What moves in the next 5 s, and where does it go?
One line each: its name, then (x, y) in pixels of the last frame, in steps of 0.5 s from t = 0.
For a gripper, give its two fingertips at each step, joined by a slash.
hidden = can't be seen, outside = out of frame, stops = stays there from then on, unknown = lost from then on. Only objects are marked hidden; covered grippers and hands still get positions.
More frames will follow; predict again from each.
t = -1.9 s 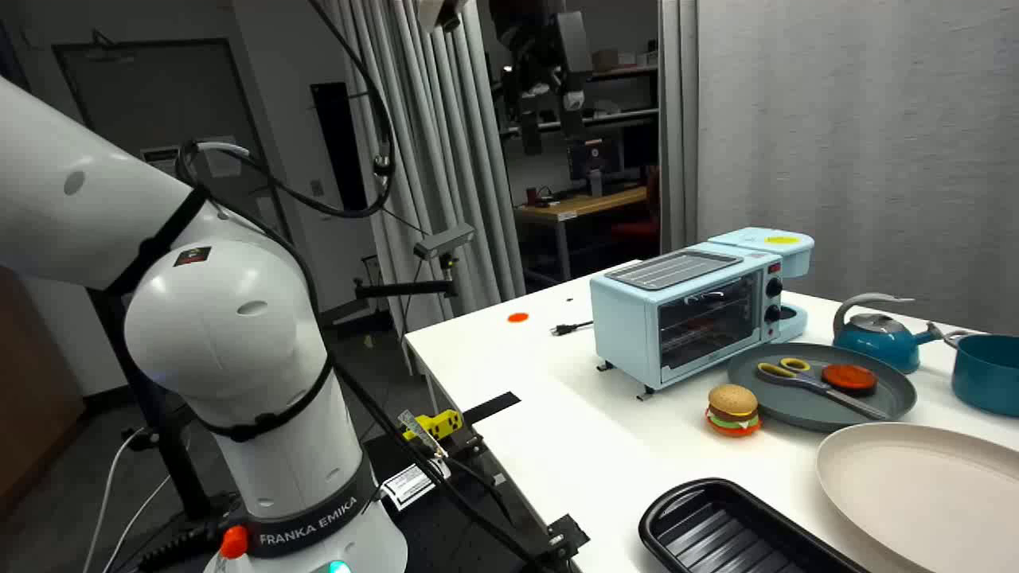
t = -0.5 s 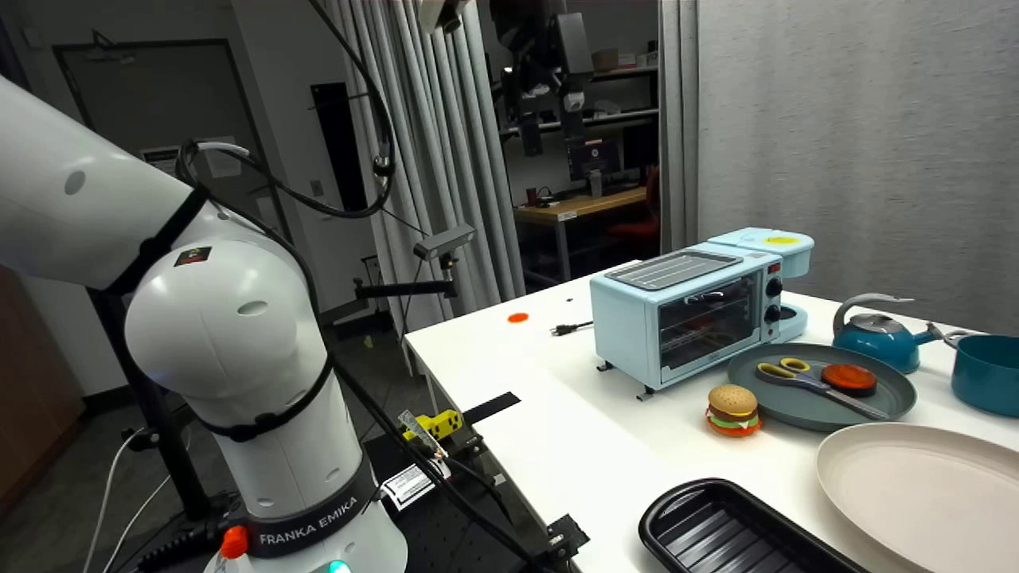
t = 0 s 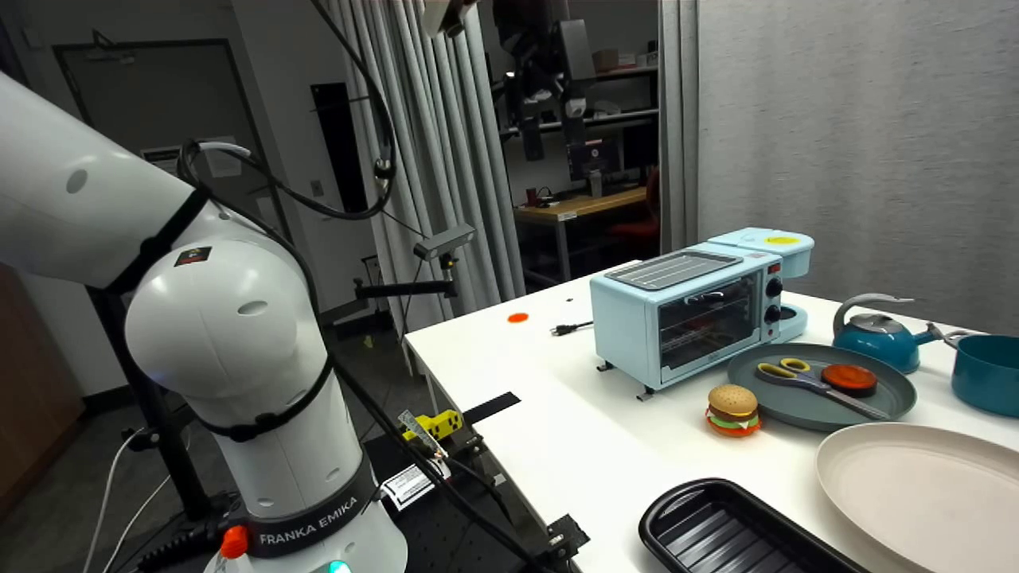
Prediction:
gripper: (578, 140)/(540, 158) (619, 189)/(578, 195) (703, 261)/(656, 248) (793, 308)/(734, 287) (796, 306)/(737, 284) (792, 351)/(734, 323) (836, 426)/(767, 385) (930, 505)/(826, 447) outside/(927, 512) outside/(957, 526) outside/(951, 527)

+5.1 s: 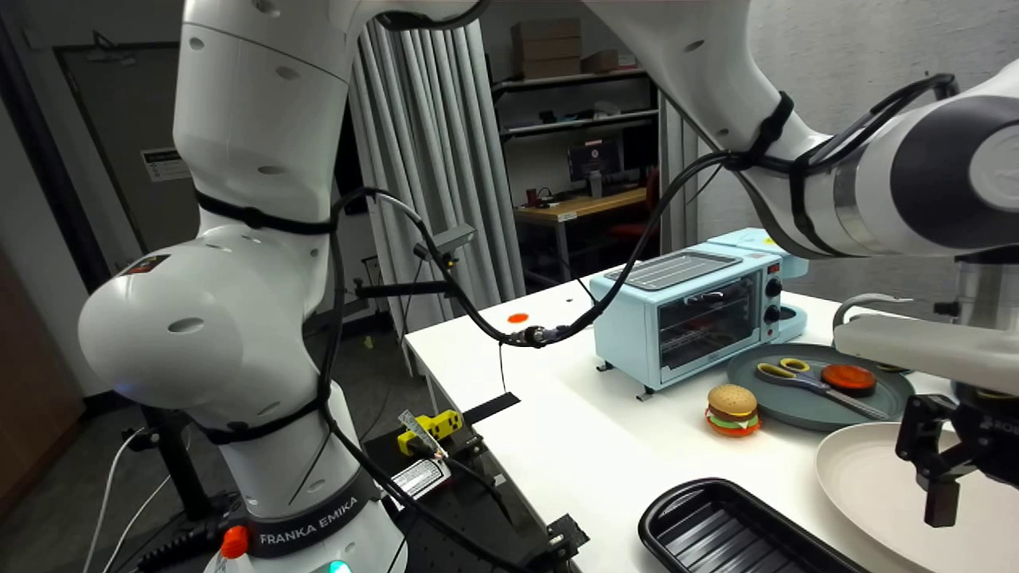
green bowl: hidden hidden hidden hidden hidden hidden hidden (1008, 420) (990, 389) (989, 376) (995, 364)
yellow toy fry: hidden hidden hidden hidden hidden hidden hidden (1006, 410) (981, 383) stops
yellow toy fry: hidden hidden hidden hidden hidden hidden hidden (1011, 417) (993, 390) (993, 386) (994, 382)
gripper: outside/(947, 530) outside/(954, 567) outside outside outside outside outside outside/(976, 414) outside/(948, 380) outside/(951, 378) outside/(973, 365)

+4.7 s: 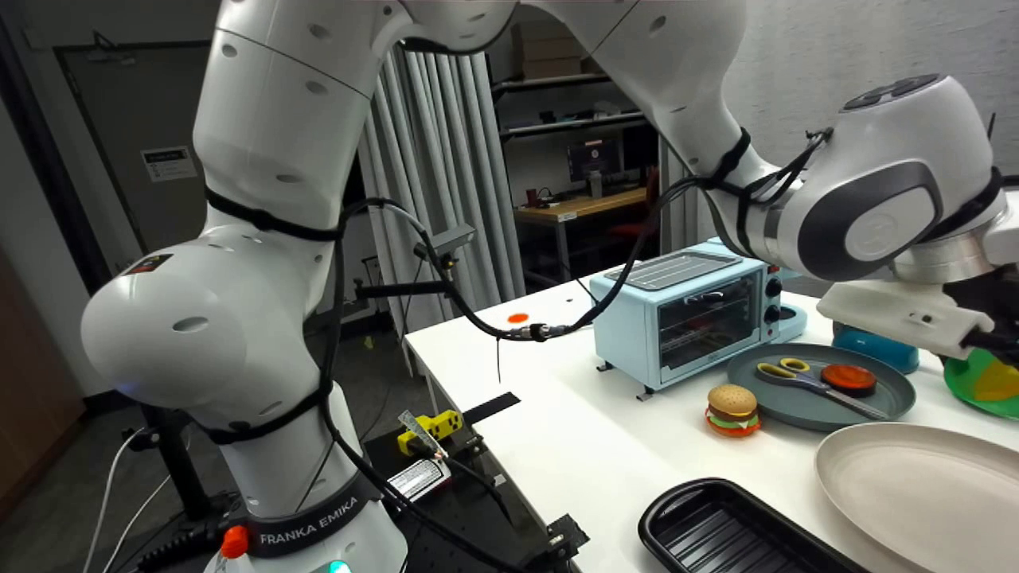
green bowl: (990, 372) (997, 359) (1002, 349) (1001, 345) (1000, 343) (1000, 338) hidden hidden hidden hidden hidden
yellow toy fry: (987, 379) (986, 377) (994, 377) (966, 415) (909, 457) (852, 482) stops
yellow toy fry: (994, 385) (995, 380) (1001, 375) (974, 417) (922, 462) (868, 484) stops
yellow toy fry: (1001, 390) (1006, 382) (1009, 374) (996, 377) (965, 421) (928, 495) (916, 499) stops
yellow toy fry: (1001, 380) (1006, 376) hidden hidden hidden (941, 541) stops
gripper: outside/(960, 374) outside/(977, 360) outside/(990, 347) outside/(988, 335) outside/(980, 337) outside/(989, 329) outside/(1016, 329) outside outside outside outside

